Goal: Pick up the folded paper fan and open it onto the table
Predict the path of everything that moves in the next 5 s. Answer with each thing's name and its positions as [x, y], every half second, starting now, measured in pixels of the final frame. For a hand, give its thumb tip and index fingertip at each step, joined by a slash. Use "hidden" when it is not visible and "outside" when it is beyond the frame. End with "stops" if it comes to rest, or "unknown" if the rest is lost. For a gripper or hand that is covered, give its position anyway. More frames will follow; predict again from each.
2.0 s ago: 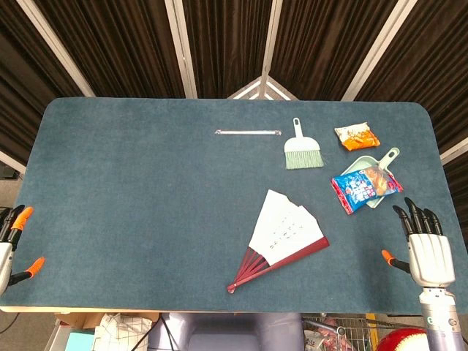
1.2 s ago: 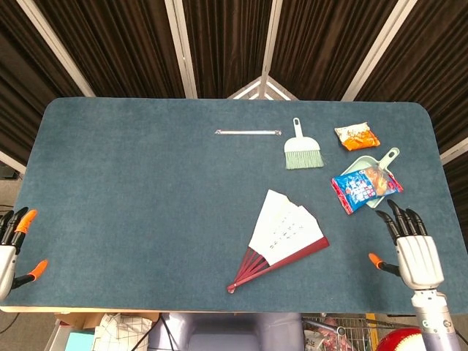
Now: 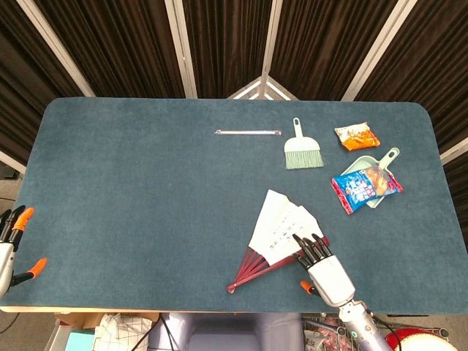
white paper folding fan with red ribs: [280, 237] [280, 237] [280, 237] [280, 237] [279, 236] [279, 235] [278, 236] [278, 235] [264, 230] [234, 220] [197, 219]
left robot hand: [45, 259]/[33, 208] [47, 258]/[34, 208] [48, 258]/[35, 208] [48, 258]/[36, 208] [50, 258]/[38, 208] [51, 259]/[41, 209] [52, 260]/[42, 210] [52, 259]/[43, 210] [58, 259]/[49, 209] [76, 258]/[67, 208] [104, 251]/[98, 199]
right robot hand: [301, 282]/[293, 254] [287, 278]/[279, 256] [279, 273]/[273, 258] [273, 271]/[268, 259] [268, 269]/[264, 259] [266, 268]/[262, 259] [265, 268]/[261, 260] [266, 261]/[265, 254] [259, 238]/[260, 231] [229, 220]/[231, 214] [191, 215]/[193, 209]

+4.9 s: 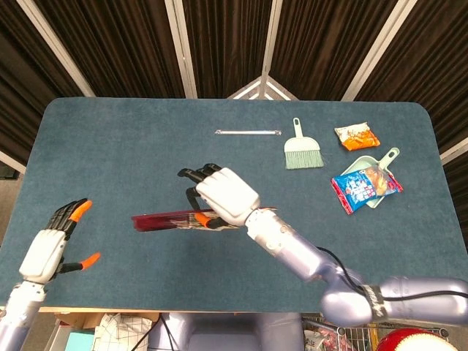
white paper folding fan with red ribs: [201, 220] [179, 216] [180, 216] [178, 220] [176, 224] [177, 226] [180, 225] [190, 216] [201, 203] [215, 190] [231, 183]
left robot hand: [99, 254]/[91, 202] [123, 239]/[125, 190] [137, 241]/[136, 197] [151, 241]/[147, 199] [162, 242]/[159, 204] [171, 238]/[169, 216] [170, 232]/[169, 220] [159, 223]/[158, 216] [149, 214]/[148, 209] [142, 209]/[141, 204] [146, 207]/[146, 202]
right robot hand: [196, 215]/[197, 210] [173, 213]/[175, 207] [173, 212]/[175, 207] [171, 216]/[173, 210] [170, 219]/[172, 214] [171, 220]/[173, 215] [176, 219]/[178, 214] [190, 210]/[193, 205] [215, 195]/[217, 189] [241, 181]/[243, 175] [265, 173]/[267, 167]

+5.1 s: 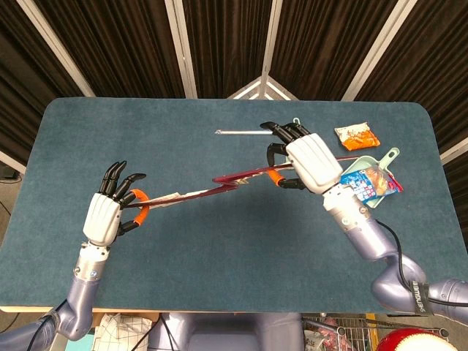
white paper folding fan with red ribs: [234, 182] [242, 180] [235, 180] [224, 176] [220, 168] [226, 172] [232, 185] [257, 217] [270, 229] [276, 230] [276, 230]
left robot hand: [147, 207]/[147, 202] [145, 200]/[146, 195] [139, 192]/[139, 187] [135, 181]/[135, 175] [136, 166]/[136, 160] [141, 165]/[141, 159] [142, 175]/[148, 160] [134, 186]/[135, 163] [115, 185]/[109, 159] [89, 186]/[83, 157] [62, 197]/[53, 163]
right robot hand: [269, 171]/[271, 165] [283, 170]/[284, 165] [281, 171]/[283, 167] [274, 169]/[277, 165] [267, 166]/[270, 161] [276, 172]/[279, 168] [284, 191]/[285, 186] [299, 216]/[297, 197] [325, 229]/[316, 203] [352, 211]/[345, 184] [374, 203]/[372, 164]

